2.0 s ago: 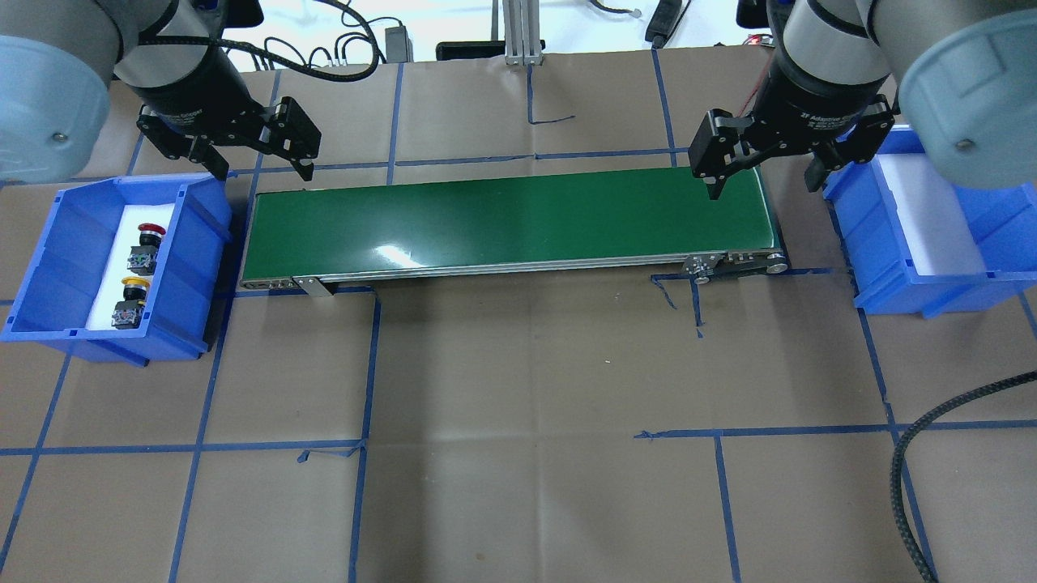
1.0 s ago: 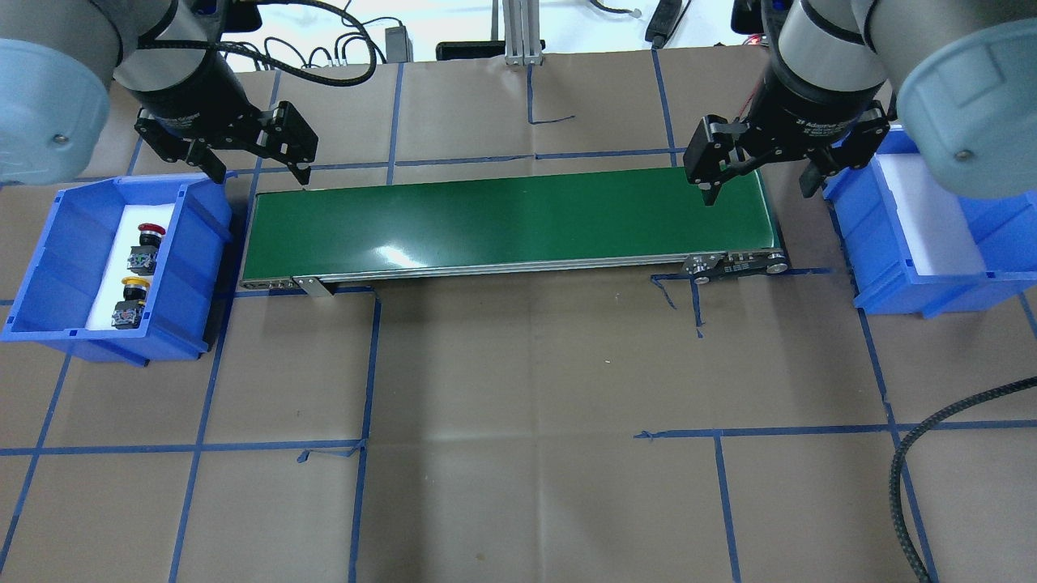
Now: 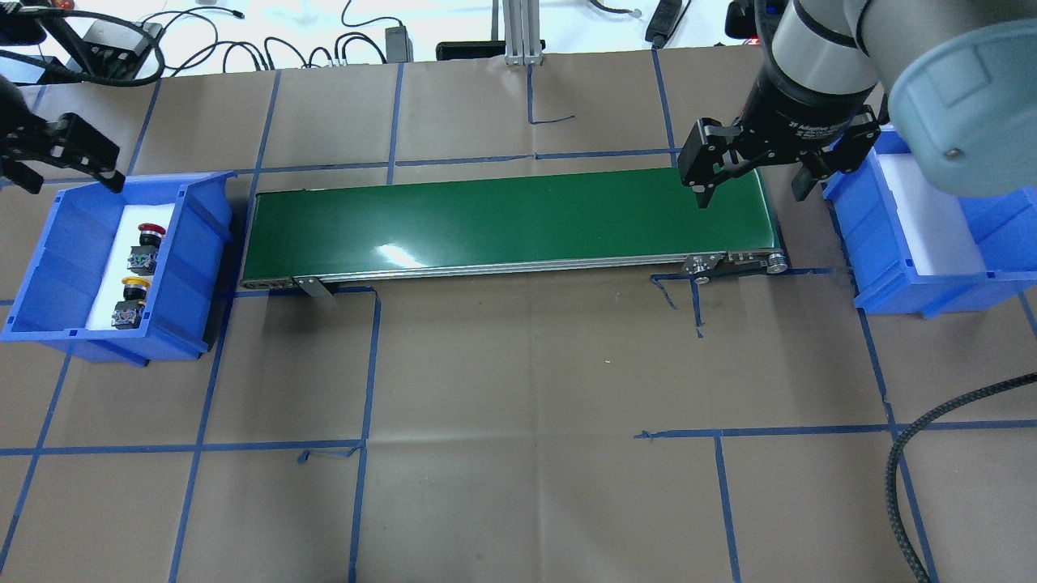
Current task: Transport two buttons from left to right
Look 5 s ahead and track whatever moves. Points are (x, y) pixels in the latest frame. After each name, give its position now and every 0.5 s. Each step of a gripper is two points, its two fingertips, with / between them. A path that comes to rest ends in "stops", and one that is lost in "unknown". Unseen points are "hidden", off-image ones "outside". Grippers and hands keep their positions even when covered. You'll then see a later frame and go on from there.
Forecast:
yellow-capped push button: (130, 303) (130, 303) (130, 303) (130, 303) (130, 303) (130, 303) (129, 303) (125, 301) (102, 287) (63, 246) (68, 183)
robot's left gripper: (41, 186)/(117, 185) outside/(34, 229) (6, 245)/(71, 244) (57, 266)/(117, 265) (91, 292)/(147, 291) (98, 303)/(153, 302) (103, 307)/(154, 305) (119, 305)/(143, 304) (98, 290)/(123, 289) (51, 251)/(78, 251) (56, 181)/(84, 185)

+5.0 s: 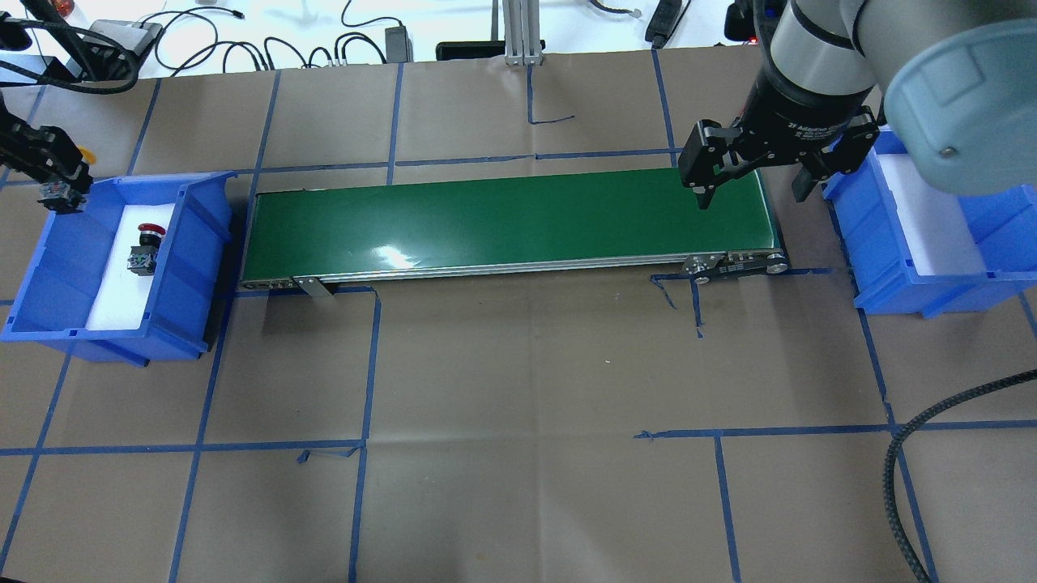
yellow-capped push button: (68, 183) (157, 169) (242, 175) (303, 193) (327, 213) (344, 224) (360, 223) (374, 222) (387, 221) (401, 220) (413, 219)
robot's left gripper: (56, 181)/(84, 185) (147, 161)/(174, 164) (251, 163)/(277, 164) (299, 190)/(324, 192) (321, 212)/(344, 214) (303, 207)/(352, 211) (245, 152)/(310, 159) (161, 120)/(230, 132) (58, 141)/(126, 152) (39, 172)/(100, 179) (77, 201)/(133, 206)

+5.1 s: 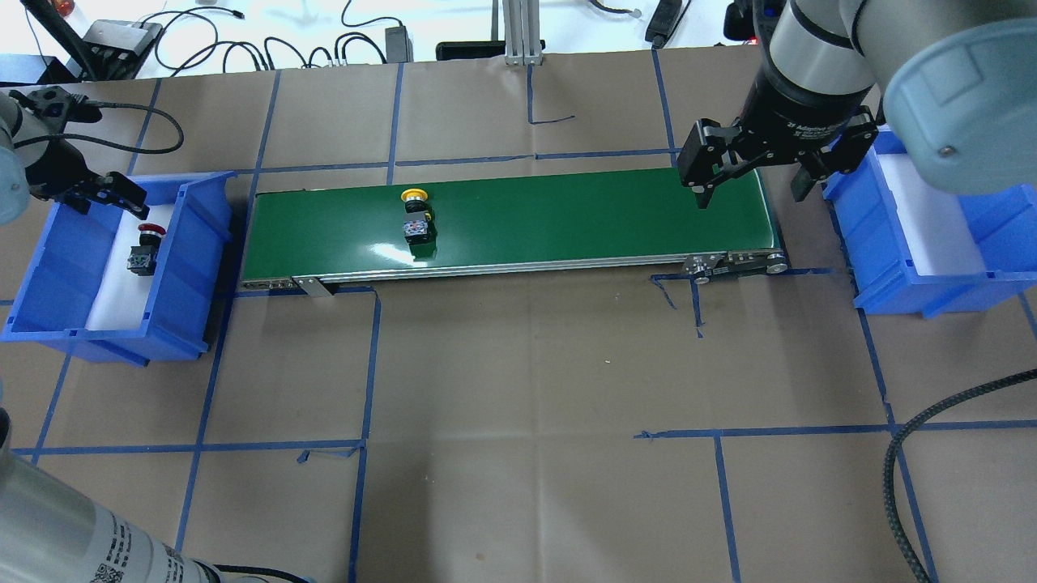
yellow-capped push button: (416, 219) (431, 216) (444, 215) (458, 214) (472, 212) (487, 212) (501, 211) (515, 210) (529, 209) (544, 208) (559, 207)
red-capped push button: (146, 249) (146, 249) (146, 249) (140, 245) (128, 235) (83, 207) (110, 183) (175, 189) (241, 196) (269, 208) (282, 222)
robot's left gripper: (87, 208)/(143, 213) (119, 231)/(172, 233) (125, 237)/(177, 240) (136, 239)/(163, 240) (122, 225)/(142, 225) (72, 197)/(93, 196) (108, 171)/(130, 169) (207, 163)/(229, 161) (246, 182)/(267, 181) (274, 207)/(294, 207) (276, 213)/(295, 213)

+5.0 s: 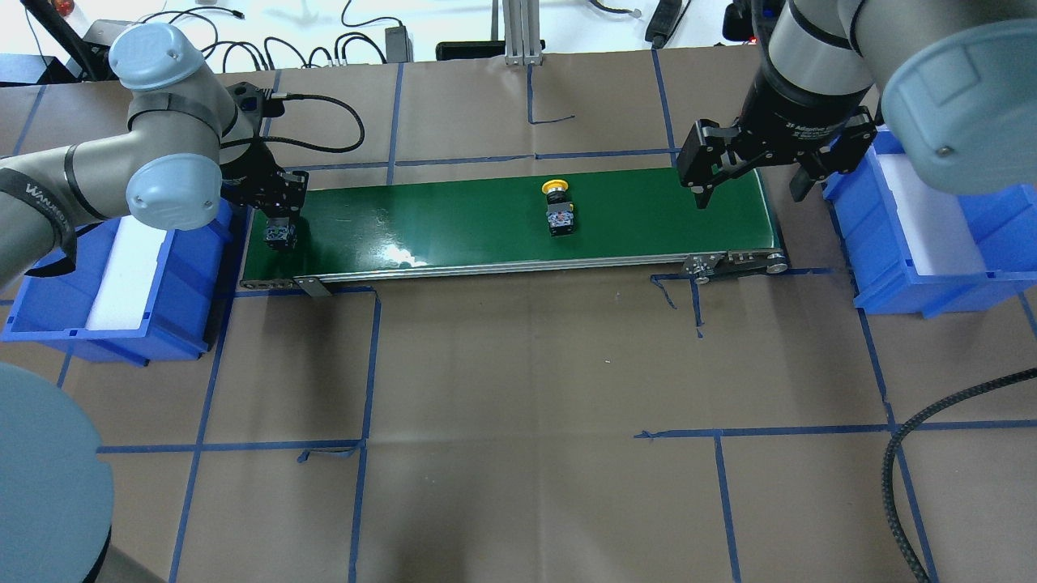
yellow-capped push button: (559, 207) (573, 206) (590, 206) (603, 204) (617, 204) (633, 203) (648, 201) (661, 201) (672, 197) (736, 145) (873, 109)
red-capped push button: (282, 222) (296, 225) (311, 225) (326, 225) (340, 223) (356, 223) (369, 222) (383, 220) (396, 220) (411, 219) (424, 219)
robot's left gripper: (276, 213)/(295, 213) (256, 199)/(301, 200) (217, 164)/(281, 164) (231, 167)/(304, 168) (229, 189)/(305, 190) stops
robot's right gripper: (704, 200)/(791, 194) (703, 200)/(791, 194) (700, 203)/(785, 197) (685, 186)/(761, 182) (658, 162)/(726, 161) (647, 174)/(710, 173) (638, 183)/(697, 182) (635, 199)/(692, 198) (656, 203)/(684, 202) (716, 150)/(744, 148) (866, 100)/(897, 98)

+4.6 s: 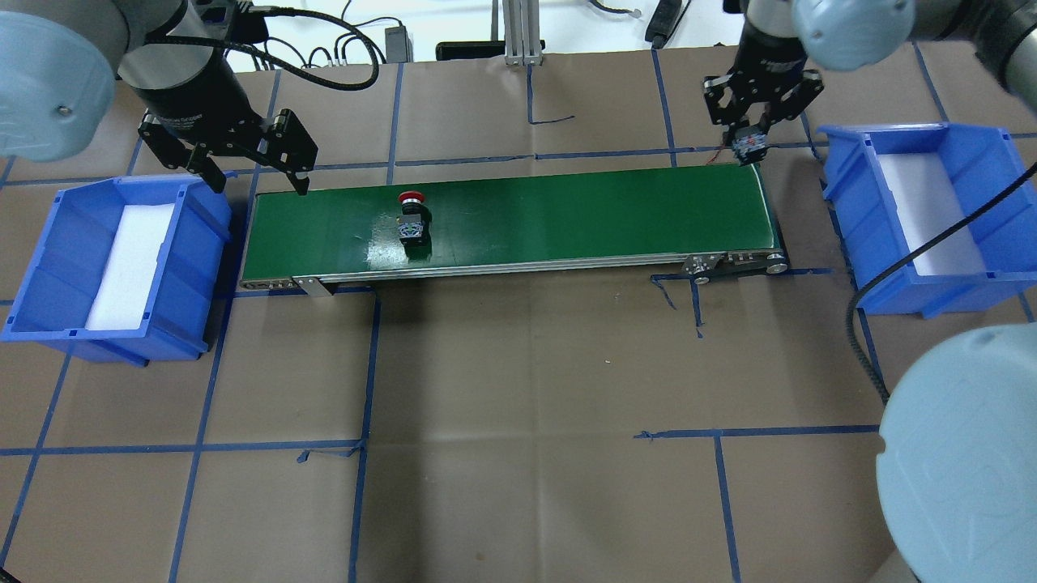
yellow-capped push button: (747, 136) (894, 105) (933, 150) (941, 197) (932, 230) (931, 247) stops
red-capped push button: (413, 219) (426, 219) (439, 218) (453, 217) (465, 215) (480, 215) (493, 213) (508, 212) (523, 211) (537, 211) (551, 209)
robot's right gripper: (734, 138)/(763, 136) (885, 102)/(916, 100) (939, 156)/(968, 156) (923, 202)/(951, 202) (916, 231)/(943, 232) (917, 248)/(946, 249) (913, 237)/(968, 240) (946, 177)/(1019, 179) (875, 114)/(952, 110) (728, 107)/(804, 105) (691, 115)/(765, 112)

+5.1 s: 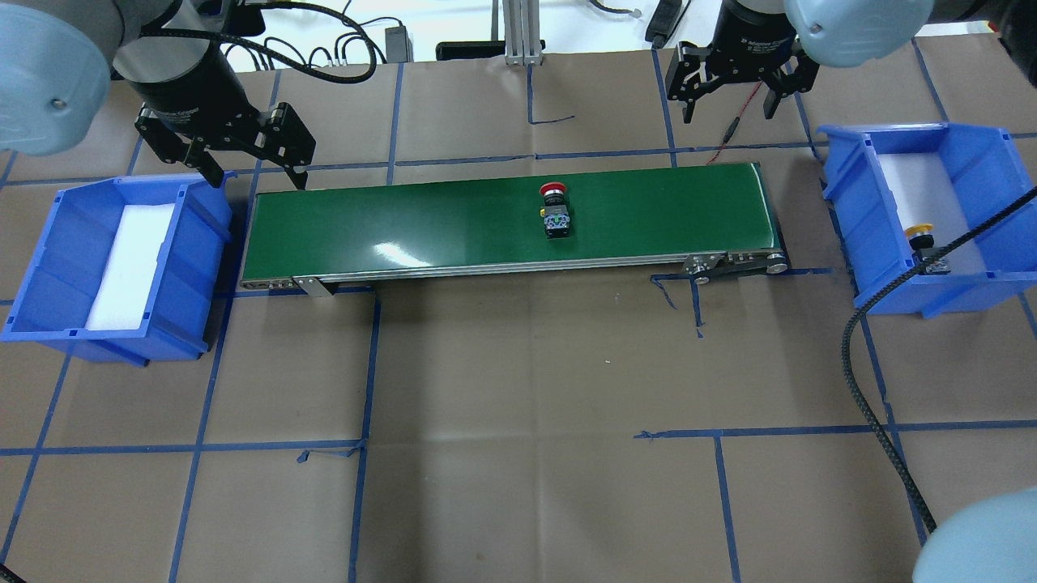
red-capped push button: (556, 209) (570, 209) (584, 208) (598, 207) (614, 206) (628, 205) (643, 204) (659, 202) (676, 202) (721, 176) (856, 118)
robot's right gripper: (691, 116)/(766, 112) (687, 124)/(759, 121) (687, 129)/(758, 126) (680, 135)/(749, 133) (653, 159)/(719, 159) (644, 170)/(708, 170) (635, 175)/(695, 175) (631, 193)/(687, 194) (656, 207)/(693, 208) (696, 178)/(725, 180) (836, 121)/(867, 121)

